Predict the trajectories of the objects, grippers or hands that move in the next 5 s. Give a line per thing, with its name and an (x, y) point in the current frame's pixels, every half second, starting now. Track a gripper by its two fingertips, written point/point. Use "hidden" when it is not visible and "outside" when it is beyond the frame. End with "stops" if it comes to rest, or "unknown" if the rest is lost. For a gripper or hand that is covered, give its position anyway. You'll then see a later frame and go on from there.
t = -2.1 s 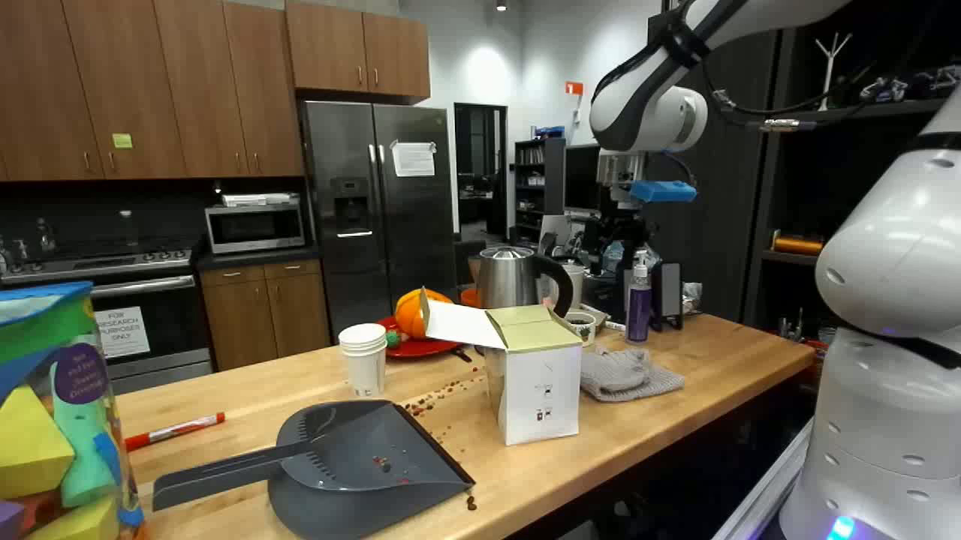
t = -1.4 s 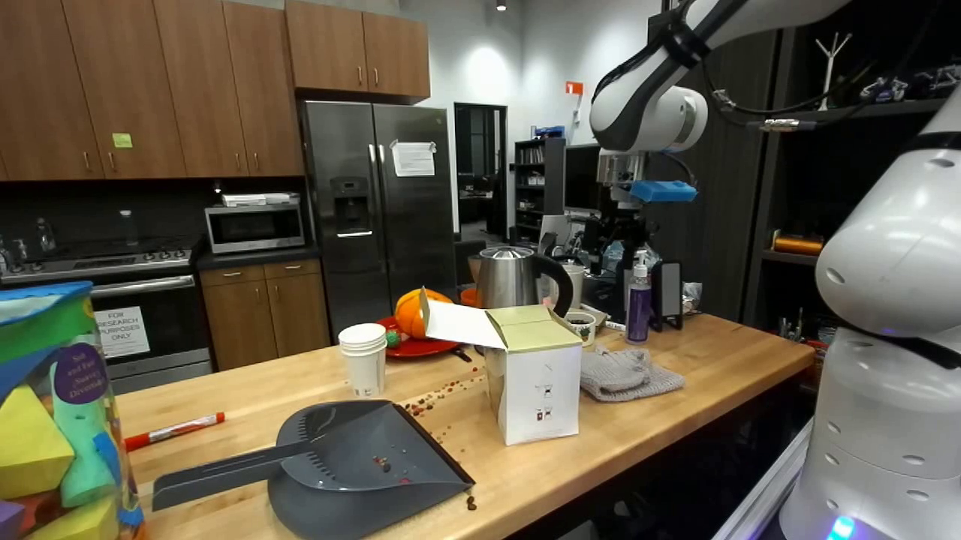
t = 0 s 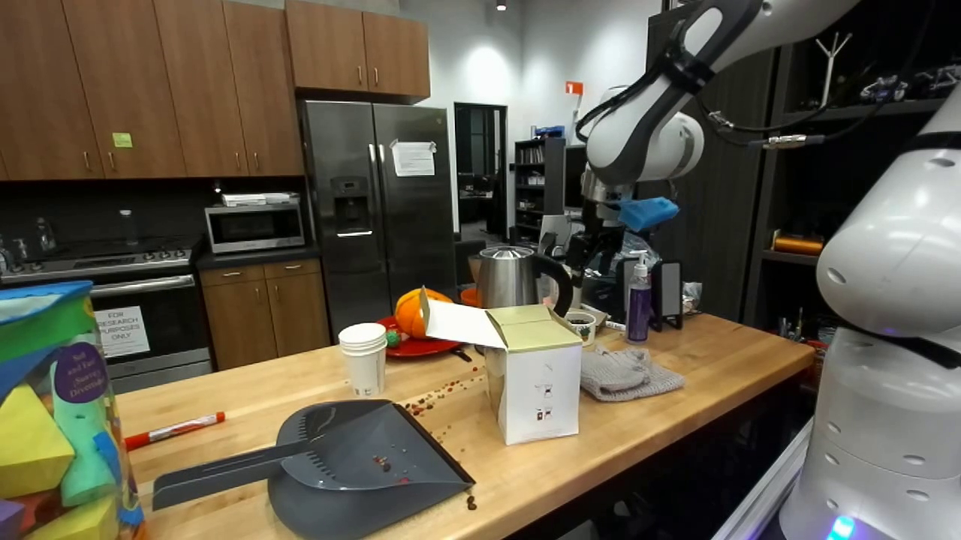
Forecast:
gripper: (601, 275)/(577, 287) (569, 266)/(547, 283) (548, 250)/(526, 271) (529, 248)/(509, 275) (506, 256)/(486, 291) (496, 286)/(478, 336) (491, 318)/(474, 381) (490, 310)/(473, 373) (489, 291)/(469, 347) (493, 286)/(472, 338) (491, 277)/(469, 327)

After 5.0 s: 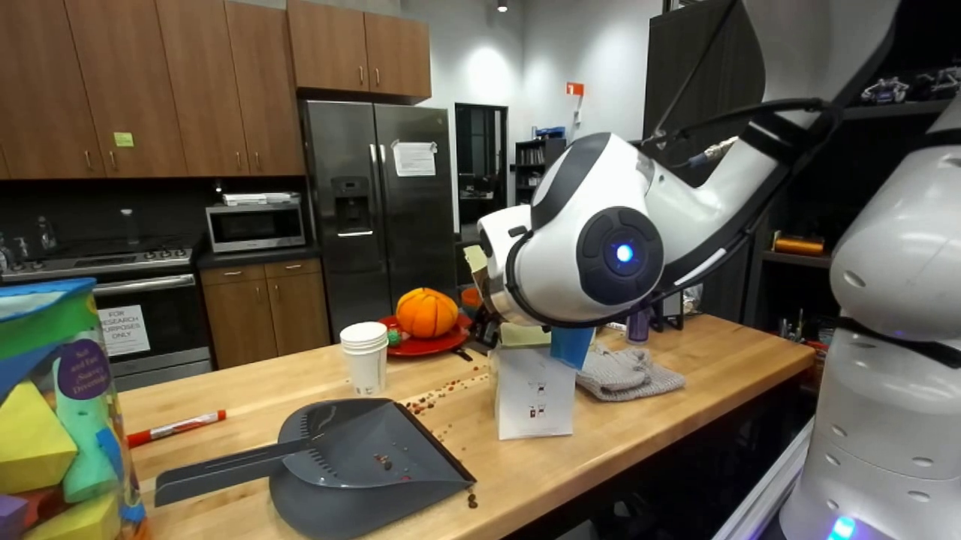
gripper: (491, 277)/(469, 327) (493, 278)/(469, 326) (510, 271)/(483, 316) (510, 269)/(484, 314) (511, 270)/(486, 316) (510, 266)/(485, 312) (509, 259)/(482, 302) (509, 244)/(476, 286) (511, 222)/(477, 265) (517, 216)/(483, 258) (517, 216)/(483, 258)

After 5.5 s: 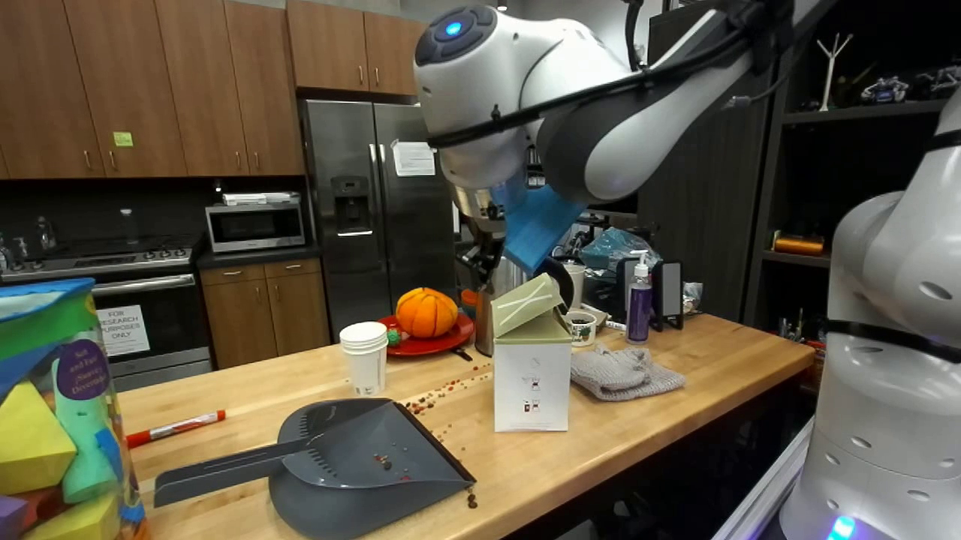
gripper: (524, 249)/(489, 289) (523, 271)/(488, 304) (533, 282)/(506, 301) (555, 287)/(537, 299) (544, 285)/(530, 298) (544, 290)/(534, 304) (542, 296)/(534, 312) (542, 301)/(535, 318) (540, 298)/(533, 314) (548, 287)/(537, 299) (564, 281)/(540, 282)

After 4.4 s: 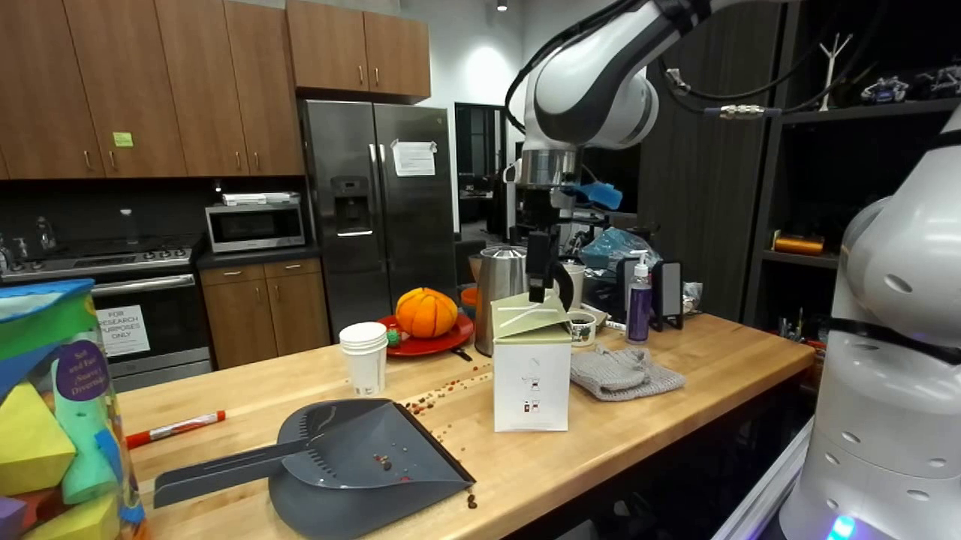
gripper: (546, 290)/(537, 303) (560, 281)/(538, 284) (576, 287)/(548, 283) (573, 293)/(549, 279) (568, 299)/(547, 279) (565, 306)/(543, 284) (564, 304)/(542, 282) (558, 308)/(536, 286) stops

